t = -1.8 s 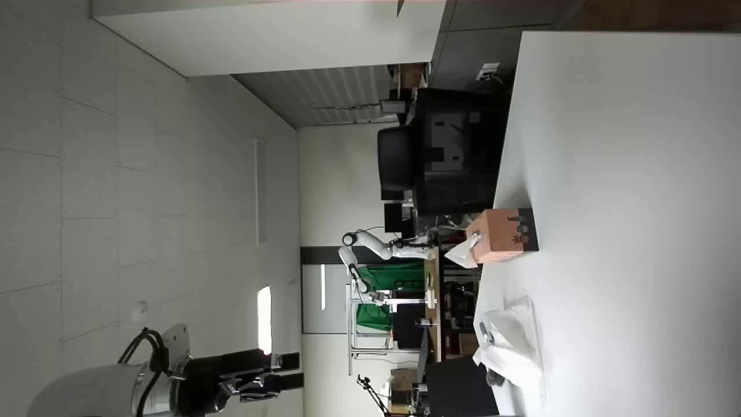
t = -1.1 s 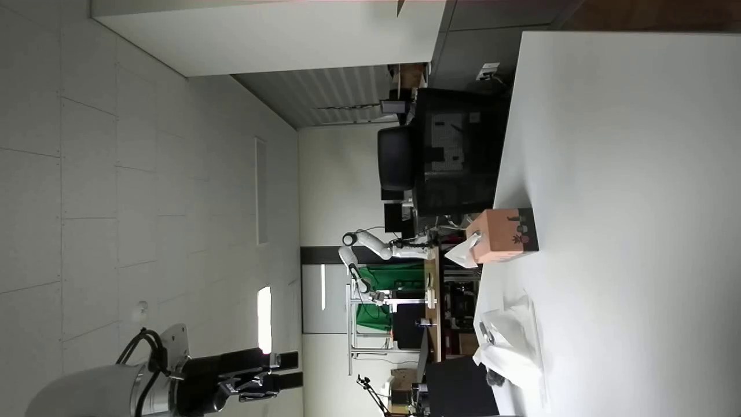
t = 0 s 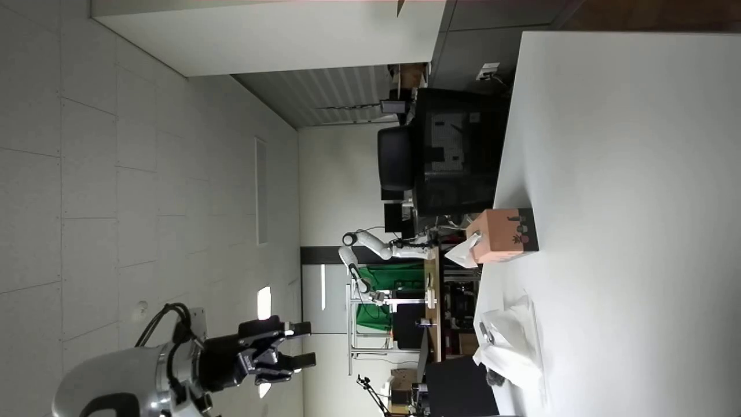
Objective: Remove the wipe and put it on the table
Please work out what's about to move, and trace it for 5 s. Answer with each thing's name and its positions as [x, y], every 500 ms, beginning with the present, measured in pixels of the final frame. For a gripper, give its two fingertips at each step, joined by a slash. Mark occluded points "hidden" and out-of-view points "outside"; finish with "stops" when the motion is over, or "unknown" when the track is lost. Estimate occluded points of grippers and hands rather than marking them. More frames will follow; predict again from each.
gripper: [309, 329]/[314, 358] [366, 260]/[371, 295] [380, 243]/[385, 277] [380, 242]/[384, 277] [386, 243]/[390, 279] [431, 247]/[438, 282] [453, 243]/[465, 274] [451, 242]/[463, 272] [447, 241]/[461, 269] [446, 242]/[464, 265] [454, 246]/[464, 257]

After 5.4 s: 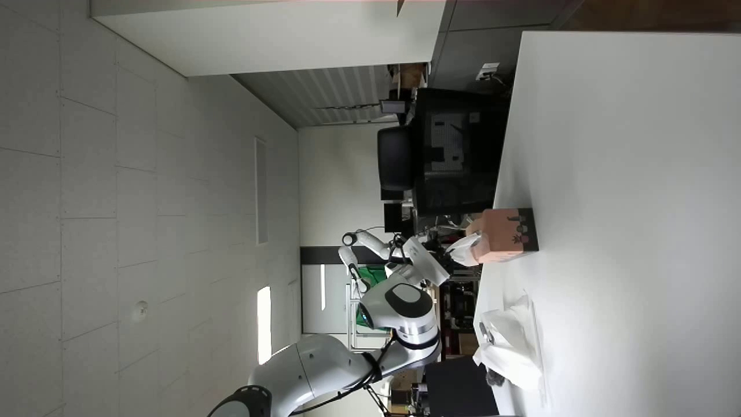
white tissue wipe: [465, 250] [457, 248] [438, 258] [429, 295] [450, 330] [469, 352] [470, 361] [480, 370] [499, 376] [518, 372] [521, 366]
gripper: [452, 247]/[452, 247] [443, 257]/[443, 257] [415, 267]/[415, 267] [405, 293]/[405, 293] [426, 325]/[426, 326] [443, 354]/[443, 354] [438, 365]/[438, 365] [448, 369]/[448, 369] [470, 378]/[470, 378] [489, 355]/[489, 356] [504, 352]/[504, 352]

